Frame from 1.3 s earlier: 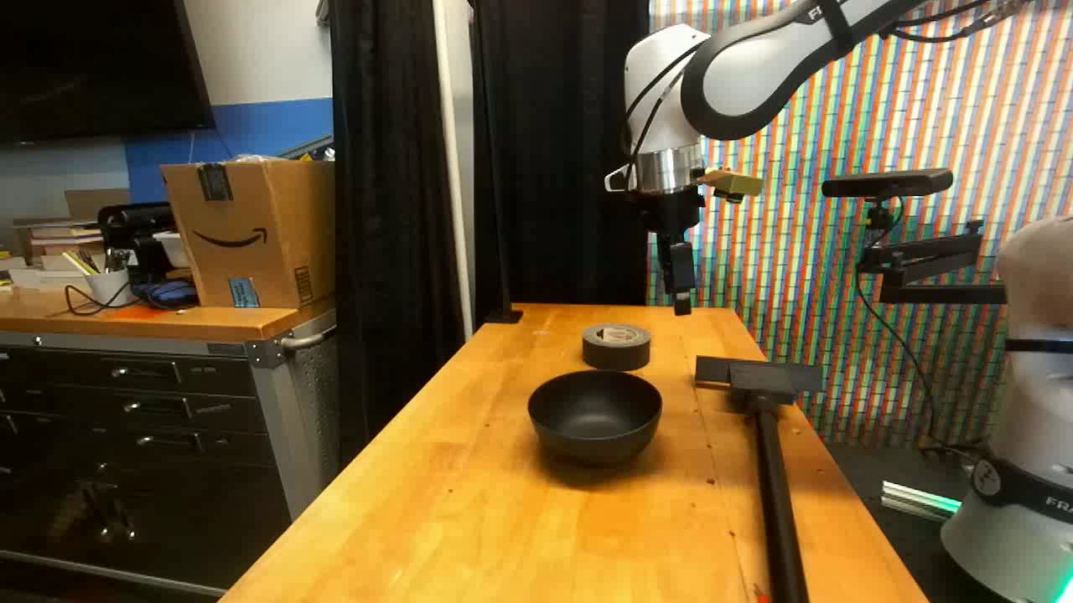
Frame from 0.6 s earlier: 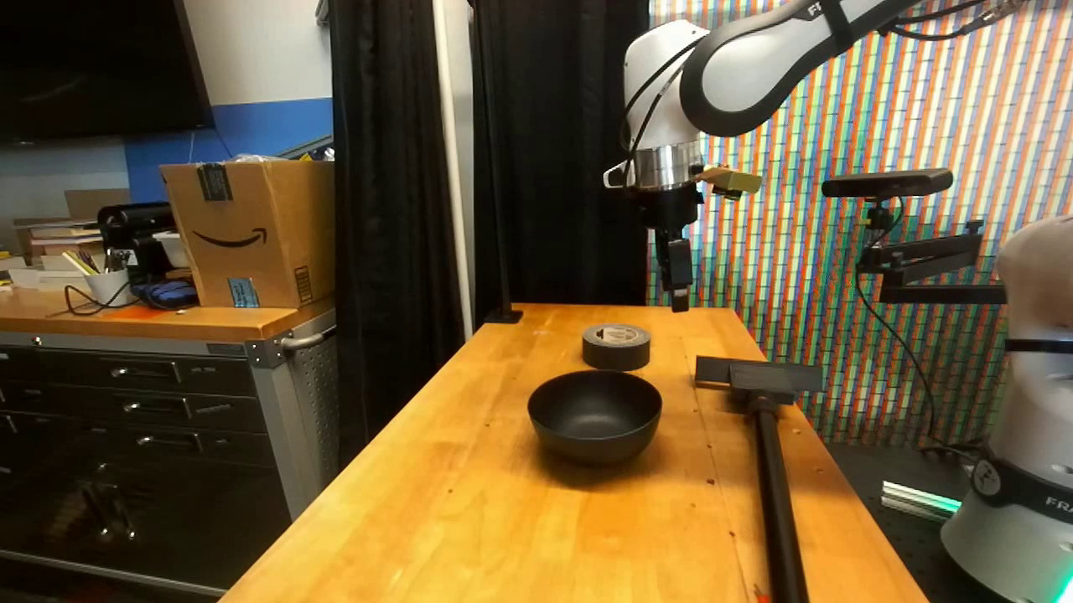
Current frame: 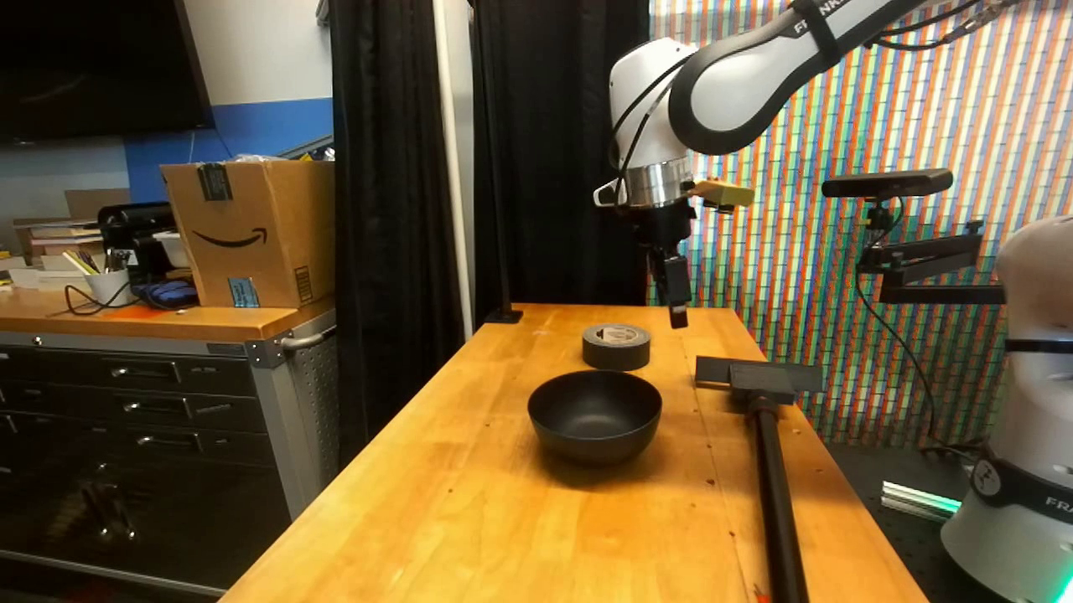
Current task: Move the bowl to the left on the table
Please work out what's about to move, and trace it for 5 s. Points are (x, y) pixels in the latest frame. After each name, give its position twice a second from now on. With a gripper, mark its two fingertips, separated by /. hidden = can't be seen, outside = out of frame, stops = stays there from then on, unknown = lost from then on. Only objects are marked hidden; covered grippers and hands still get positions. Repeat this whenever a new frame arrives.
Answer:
black bowl: (595, 417) (595, 417) (595, 417) (595, 417) (595, 417) (596, 417) (606, 412) (613, 411) (618, 420) (630, 444) (648, 469)
gripper: (666, 304)/(680, 325) (633, 311)/(648, 331) (588, 303)/(598, 325) (579, 329)/(587, 355) (590, 354)/(600, 378) (602, 365)/(612, 388) (607, 376)/(613, 388) (607, 377)/(608, 380) (600, 372)/(601, 374) (602, 394)/(603, 396) (607, 415)/(609, 418)

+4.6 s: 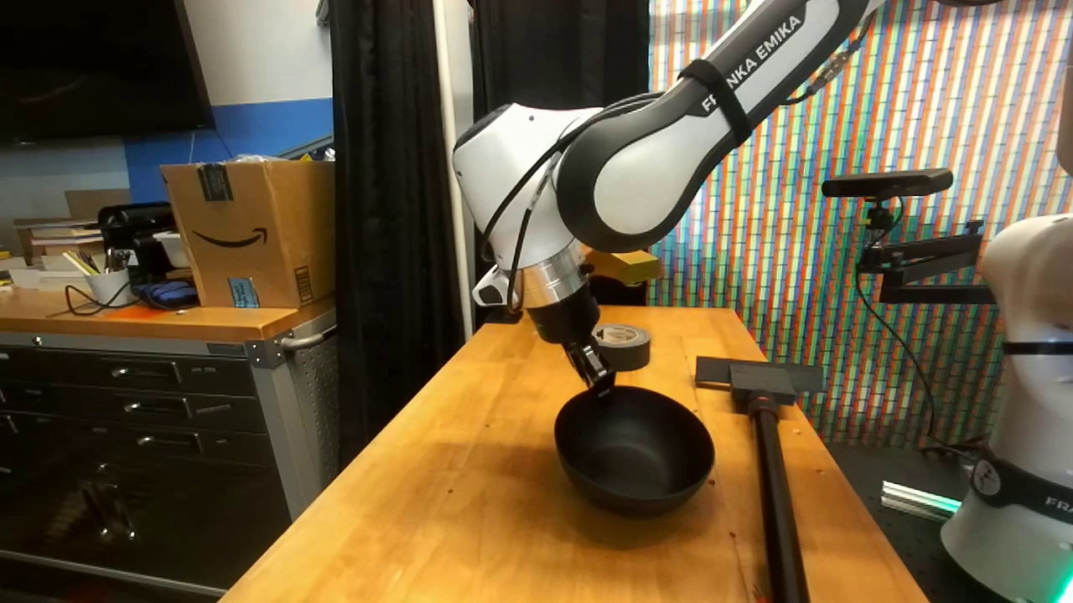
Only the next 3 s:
black bowl: (634, 451) (651, 473) (659, 486) stops
gripper: (603, 399)/(604, 401) (609, 419)/(611, 422) (611, 429)/(614, 431) (609, 433)/(624, 447) stops

